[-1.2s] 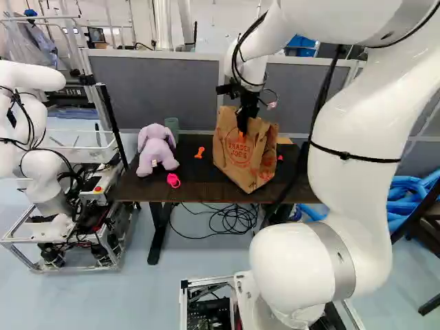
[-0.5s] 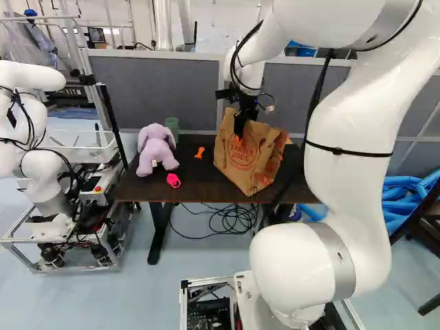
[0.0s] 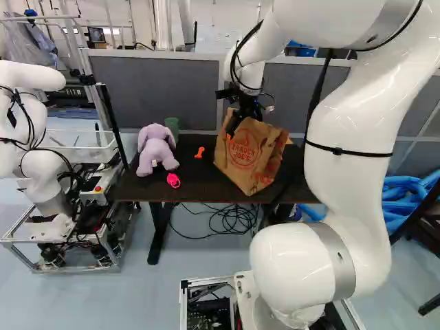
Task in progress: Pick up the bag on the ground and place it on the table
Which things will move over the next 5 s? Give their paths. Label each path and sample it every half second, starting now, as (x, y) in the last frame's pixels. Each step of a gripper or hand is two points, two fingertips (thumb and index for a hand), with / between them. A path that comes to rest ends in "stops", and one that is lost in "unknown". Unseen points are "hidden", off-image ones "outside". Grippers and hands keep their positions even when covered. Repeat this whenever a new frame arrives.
brown paper bag: (250, 151) (250, 151) (250, 151) (250, 151) (250, 151) (250, 151) (248, 149) (245, 144) (242, 139) (239, 133) (236, 128)
robot's right gripper: (233, 144)/(252, 137) (232, 142)/(253, 134) (235, 134)/(257, 126) (238, 126)/(261, 117) (240, 119)/(263, 111) stops

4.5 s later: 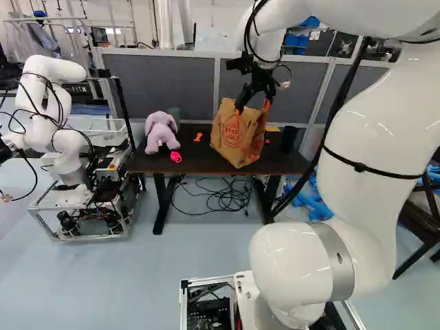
robot's right gripper: (240, 119)/(263, 111) (240, 119)/(263, 111) (240, 119)/(263, 111) (240, 119)/(263, 111) (239, 121)/(263, 112) (237, 124)/(261, 115) (234, 128)/(259, 119) (231, 132)/(256, 125) (228, 137)/(255, 131) (227, 141)/(255, 137) (227, 144)/(256, 142)

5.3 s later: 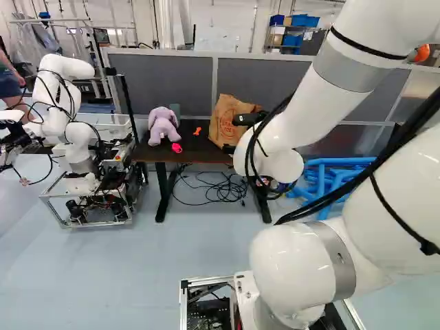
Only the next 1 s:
human hand: (25, 82)/(23, 87) outside (51, 111)/(54, 117)

